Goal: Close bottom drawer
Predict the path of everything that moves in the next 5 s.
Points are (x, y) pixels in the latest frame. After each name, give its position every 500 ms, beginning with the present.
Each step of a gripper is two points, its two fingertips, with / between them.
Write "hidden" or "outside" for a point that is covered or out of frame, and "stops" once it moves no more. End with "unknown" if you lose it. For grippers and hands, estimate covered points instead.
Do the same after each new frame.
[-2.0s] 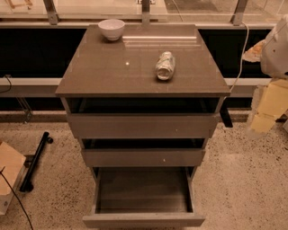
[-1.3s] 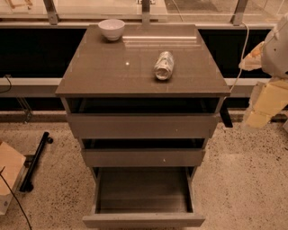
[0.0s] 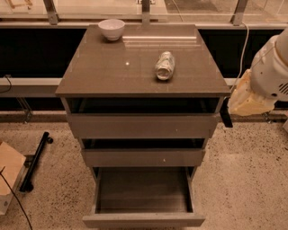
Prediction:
robot gripper with yellow fingers: (229, 103)/(230, 112) (221, 121)/(222, 128) (212, 137)/(213, 144) (209, 142)/(210, 148) (206, 147)/(208, 153) (204, 152)/(206, 159) (205, 157)/(207, 163) (208, 160)/(209, 166) (208, 166)/(210, 172) (208, 172)/(210, 178) (208, 175)/(209, 181)

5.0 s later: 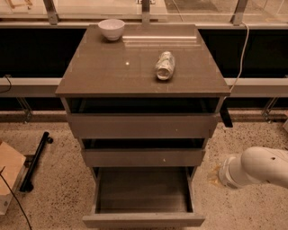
robot gripper with yellow fingers: (208, 175)/(209, 181) (203, 180)/(205, 185) (199, 188)/(201, 193) (196, 198)/(197, 203) (194, 208)/(195, 214) (190, 213)/(193, 218) (188, 220)/(190, 224) (187, 224)/(189, 228) (185, 226)/(187, 228) (182, 225)/(185, 228) (180, 222)/(182, 226)

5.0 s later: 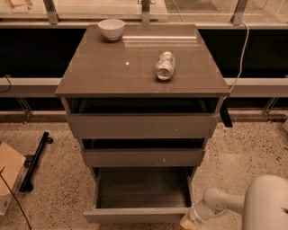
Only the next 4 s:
grey wooden drawer: (144, 193) (144, 189) (144, 186) (144, 182) (144, 180) (143, 176) (143, 173) stops
robot gripper with yellow fingers: (180, 222)/(182, 226) (178, 218)/(180, 222) (176, 215)/(178, 219) (174, 211)/(175, 215) (168, 205)/(170, 209) (166, 198)/(167, 201) (164, 192)/(166, 195) (164, 190)/(164, 196) (165, 187)/(161, 203)

